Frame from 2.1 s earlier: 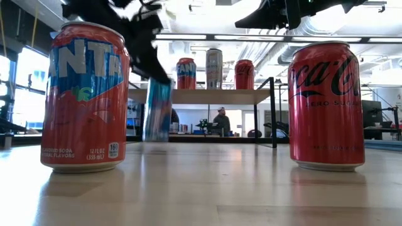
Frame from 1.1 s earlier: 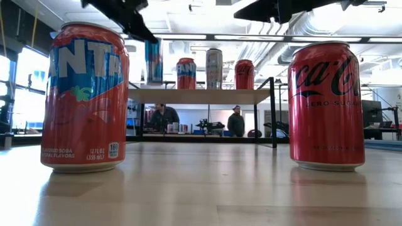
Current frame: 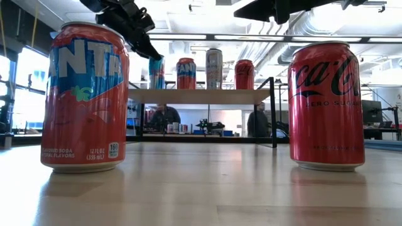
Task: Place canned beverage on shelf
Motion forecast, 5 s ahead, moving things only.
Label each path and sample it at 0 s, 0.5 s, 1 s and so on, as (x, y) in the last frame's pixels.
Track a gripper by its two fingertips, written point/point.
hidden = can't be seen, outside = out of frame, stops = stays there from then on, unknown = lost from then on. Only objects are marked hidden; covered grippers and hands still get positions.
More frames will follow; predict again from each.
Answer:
robot's left gripper: (161, 61)/(161, 59) (158, 54)/(160, 52) (149, 34)/(150, 31) (143, 37)/(143, 35) (139, 35)/(139, 35) (138, 38)/(138, 38) (138, 38)/(138, 38) (138, 41)/(138, 41) stops
robot's right gripper: (233, 14)/(233, 14) (233, 12)/(233, 12) (233, 11)/(233, 11) (233, 13)/(233, 13) (223, 16)/(223, 16) (206, 27)/(206, 27) (206, 20)/(208, 25) (208, 23)/(211, 32) (278, 30)/(280, 38) outside outside

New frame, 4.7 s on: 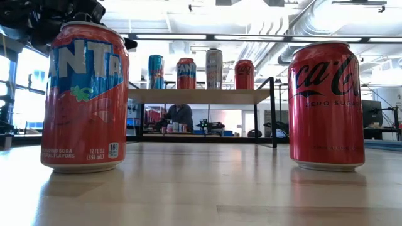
slim blue Red Bull can: hidden hidden hidden hidden hidden hidden (216, 72) (213, 107) (211, 114) stops
robot's right gripper: outside outside outside outside outside outside (213, 67)/(225, 76) (211, 88)/(226, 93) (209, 88)/(223, 93) (220, 60)/(221, 60) (235, 73)/(235, 73)

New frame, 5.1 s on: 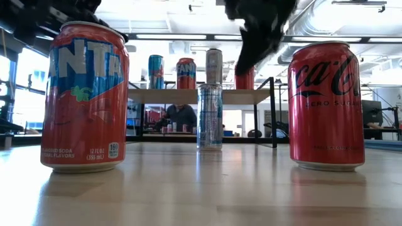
slim blue Red Bull can: (210, 117) (210, 117) (205, 117) (201, 116) (199, 116) (199, 116) (199, 117) (198, 117) (195, 117) (192, 117) (190, 117)
robot's left gripper: (128, 39)/(128, 39) (148, 61)/(148, 61) (182, 87)/(182, 87) (186, 84)/(186, 84) (186, 86)/(186, 86) (185, 85)/(185, 85) (188, 97)/(188, 97) (170, 82)/(171, 82) (168, 83)/(170, 79) stops
robot's right gripper: (237, 77)/(237, 77) (228, 106)/(228, 106) (216, 94)/(216, 94) (218, 98)/(218, 98) (214, 93)/(214, 93) (216, 102)/(216, 102) (210, 103)/(210, 103) (219, 103)/(219, 103) (209, 101)/(209, 101) (221, 103)/(221, 103) (194, 95)/(194, 95)

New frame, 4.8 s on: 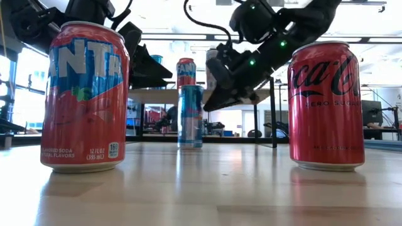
slim blue Red Bull can: (190, 117) (189, 117) (187, 117) (184, 117) (182, 117) (178, 117) (180, 117) (180, 116) (170, 94) (154, 55) (151, 55)
robot's left gripper: (167, 83)/(172, 76) (167, 85)/(172, 77) (167, 84)/(172, 76) (167, 84)/(171, 78) (165, 84)/(171, 78) (166, 89)/(173, 81) (177, 95)/(186, 89) (182, 93)/(189, 89) (177, 72)/(180, 66) (154, 27)/(155, 23) (155, 47)/(156, 43)
robot's right gripper: (206, 109)/(206, 109) (210, 98)/(210, 98) (194, 113)/(194, 113) (215, 108)/(215, 108) (190, 110)/(190, 110) (202, 107)/(202, 107) (200, 106)/(200, 106) (200, 107)/(200, 107) (202, 110)/(202, 110) stops

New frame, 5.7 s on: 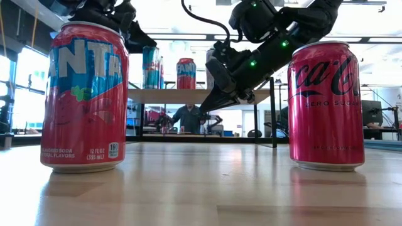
red strawberry Fanta can: (85, 99) (85, 99) (85, 99) (85, 99) (85, 99) (85, 99) (85, 99) (122, 61) (173, 48) (185, 64) (183, 69)
robot's left gripper: (154, 51)/(157, 45) (144, 20)/(145, 13) (128, 22)/(128, 22) (128, 36)/(128, 36) (128, 37)/(128, 37) (128, 37)/(128, 37) (128, 37)/(128, 37) (128, 36)/(128, 36) (129, 29)/(129, 29) stops
robot's right gripper: (201, 110)/(201, 110) (203, 109)/(203, 109) (184, 87)/(184, 87) (164, 24)/(164, 26) outside/(107, 24) (60, 18)/(101, 50) (62, 42)/(92, 63) (93, 4)/(109, 24) (169, 20)/(173, 29) (178, 43)/(179, 49) (177, 50)/(179, 55)

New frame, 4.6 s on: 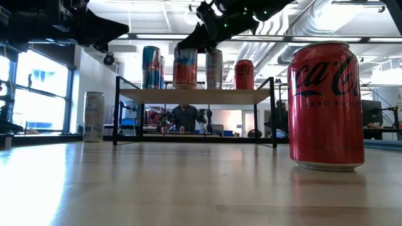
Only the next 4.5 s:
robot's left gripper: (129, 28)/(129, 28) (129, 28)/(129, 28) (129, 28)/(129, 28) (129, 29)/(129, 29) (129, 29)/(129, 29) (129, 29)/(129, 29) (129, 30)/(129, 30) (129, 29)/(129, 29) (130, 15)/(130, 15) (111, 30)/(111, 30)
robot's right gripper: (178, 45)/(180, 50) (176, 51)/(179, 56) (176, 51)/(179, 55) (177, 53)/(181, 57) (176, 53)/(180, 56) (175, 52)/(180, 56) (175, 51)/(180, 55) (178, 31)/(183, 36) (191, 31)/(191, 31) (224, 20)/(224, 20)

